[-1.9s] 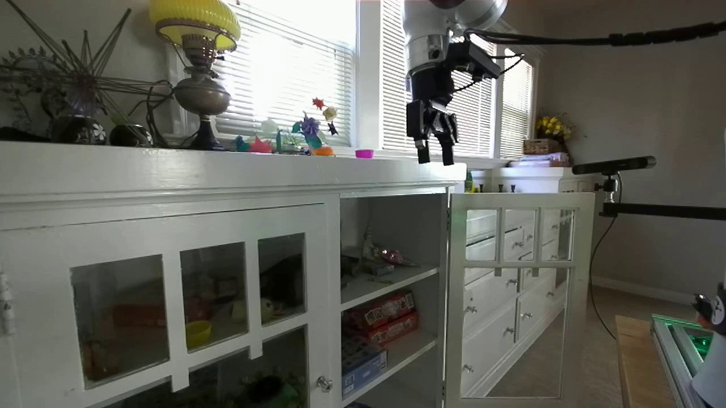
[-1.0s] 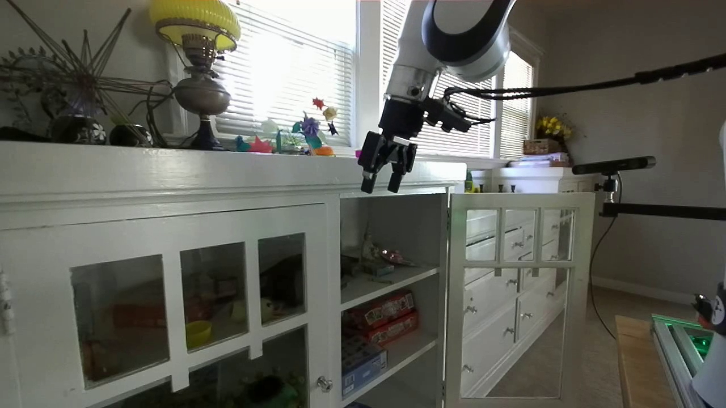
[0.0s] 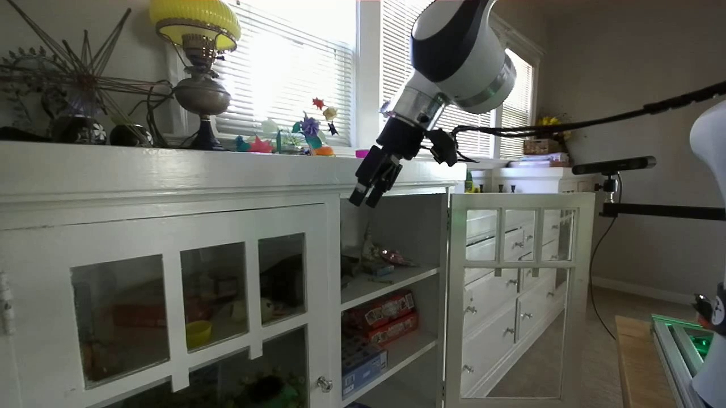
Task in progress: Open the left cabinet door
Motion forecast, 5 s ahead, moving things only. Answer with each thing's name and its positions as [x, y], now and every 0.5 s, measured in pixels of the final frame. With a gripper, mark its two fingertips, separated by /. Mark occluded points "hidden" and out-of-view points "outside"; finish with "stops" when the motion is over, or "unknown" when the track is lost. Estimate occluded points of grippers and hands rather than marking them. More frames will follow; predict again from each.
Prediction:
gripper: [368, 206]/[353, 204] [382, 208]/[373, 209] [373, 205]/[365, 208] [373, 205]/[365, 208] [373, 205]/[365, 208] [375, 207]/[366, 211] [371, 202]/[366, 207] [360, 219]/[358, 225] [356, 235]/[356, 243] [350, 233]/[350, 242] [342, 227]/[341, 235]

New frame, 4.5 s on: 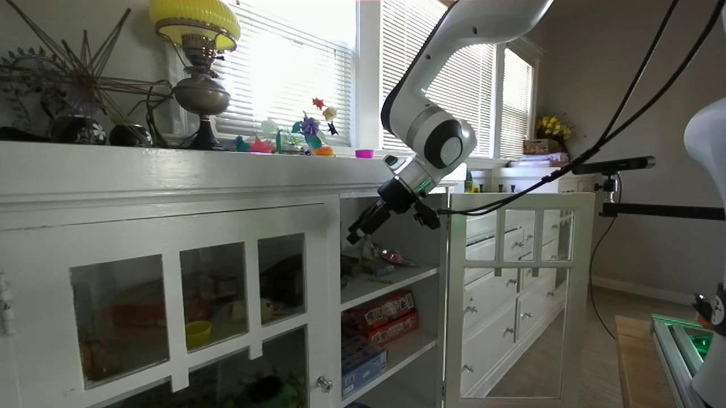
gripper: [351, 233]/[350, 242] [343, 228]/[342, 235] [330, 229]/[330, 237] [328, 230]/[327, 237] [329, 230]/[332, 235] [332, 240]/[340, 244] [342, 244]/[355, 247] [361, 236]/[375, 232] [394, 219]/[407, 211] [416, 208]/[418, 203] [400, 210]/[390, 205]

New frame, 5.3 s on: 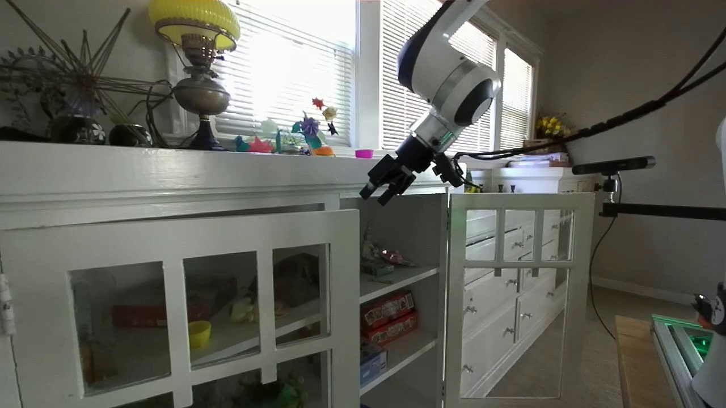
white cabinet door with glass panes: [191, 322] [191, 322] [192, 322] [195, 323] [196, 323] [198, 324] [201, 325] [204, 326] stops
gripper: [379, 203]/[363, 198] [350, 204]/[333, 196] [333, 222]/[319, 211] [325, 222]/[316, 208] [313, 216]/[309, 195] [316, 222]/[316, 194] [323, 228]/[324, 199] [322, 226]/[332, 183] [337, 263]/[349, 221] [328, 267]/[343, 224] [315, 265]/[335, 216]

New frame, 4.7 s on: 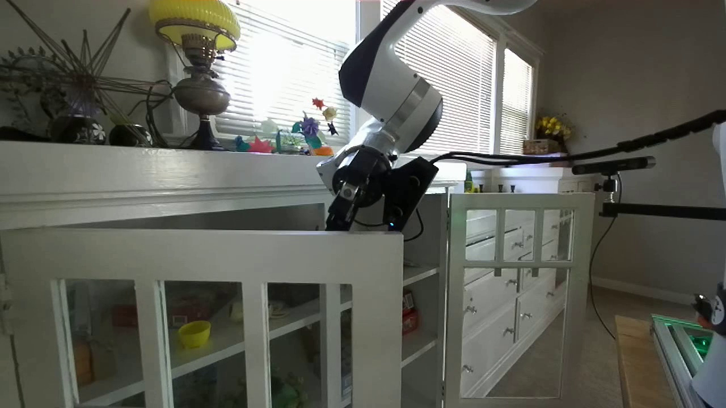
white cabinet door with glass panes: [208, 329] [207, 331] [202, 335] [189, 341] [166, 346] [130, 351] [64, 347] [23, 329] stops
gripper: [323, 265]/[339, 221] [307, 268]/[327, 217] [264, 285]/[280, 226] [212, 307]/[222, 241] [175, 305]/[185, 234] [140, 312]/[152, 233] [105, 325]/[122, 237] [66, 337]/[84, 243] [32, 348]/[52, 249] [7, 356]/[30, 257] [86, 317]/[102, 238]

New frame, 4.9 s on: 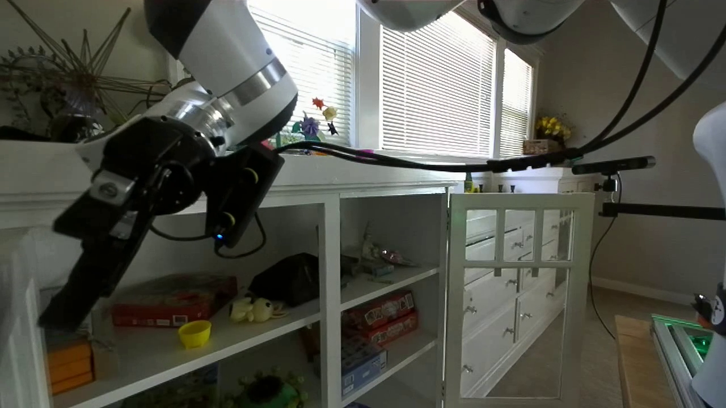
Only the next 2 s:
gripper: [69, 329]/[87, 247] [177, 227]/[193, 148] [300, 149]/[330, 77] [416, 72]/outside [456, 52]/outside

